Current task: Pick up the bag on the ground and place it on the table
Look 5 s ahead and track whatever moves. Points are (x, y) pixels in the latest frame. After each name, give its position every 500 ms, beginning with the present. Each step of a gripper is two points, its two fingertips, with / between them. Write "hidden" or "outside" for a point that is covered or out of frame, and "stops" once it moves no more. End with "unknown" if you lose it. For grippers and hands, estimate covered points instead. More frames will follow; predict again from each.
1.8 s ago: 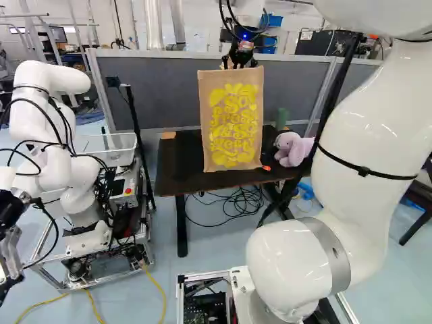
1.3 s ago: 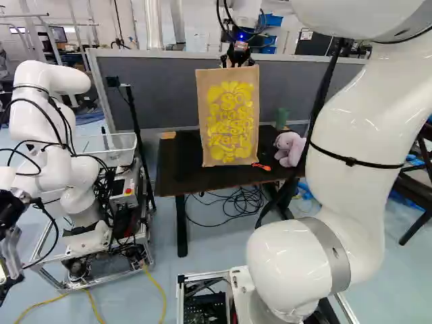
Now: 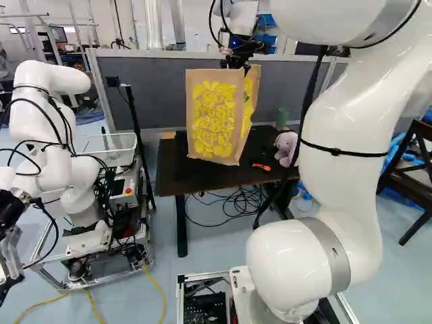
brown paper bag with yellow print: (223, 115) (223, 120) (222, 126) (221, 132) (219, 136) (218, 140) (219, 143) stops
robot's right gripper: (228, 105)/(229, 105) (228, 111)/(229, 111) (226, 117)/(227, 117) (225, 123)/(226, 123) (223, 128)/(224, 128) (222, 133)/(223, 133) (221, 137)/(222, 138) (220, 141)/(221, 141) (214, 137)/(228, 142) (211, 134)/(231, 141) (212, 130)/(231, 137)

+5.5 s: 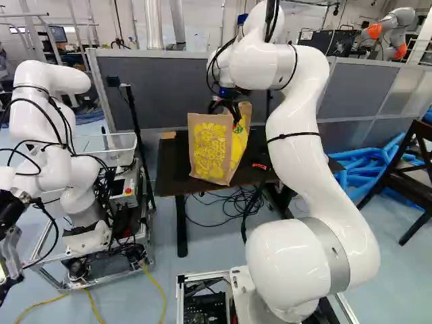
brown paper bag with yellow print: (219, 145) (219, 145) (219, 145) (219, 145) (219, 145) (218, 145) (217, 141) (216, 134) (215, 128) (214, 122) (213, 118)
robot's right gripper: (212, 124)/(232, 131) (212, 117)/(233, 125) (212, 110)/(233, 119) (213, 104)/(235, 113) (214, 98)/(236, 107) stops

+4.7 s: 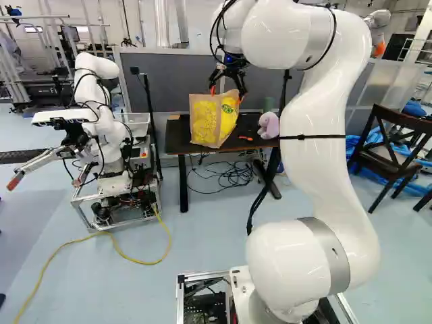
robot's right gripper: (214, 98)/(236, 107) (214, 98)/(236, 107) (214, 98)/(236, 107) (214, 99)/(236, 108) (214, 101)/(237, 111) (214, 104)/(237, 115) (215, 110)/(239, 120) (217, 117)/(241, 125) (218, 125)/(244, 131) (220, 132)/(247, 136) (222, 138)/(250, 140)

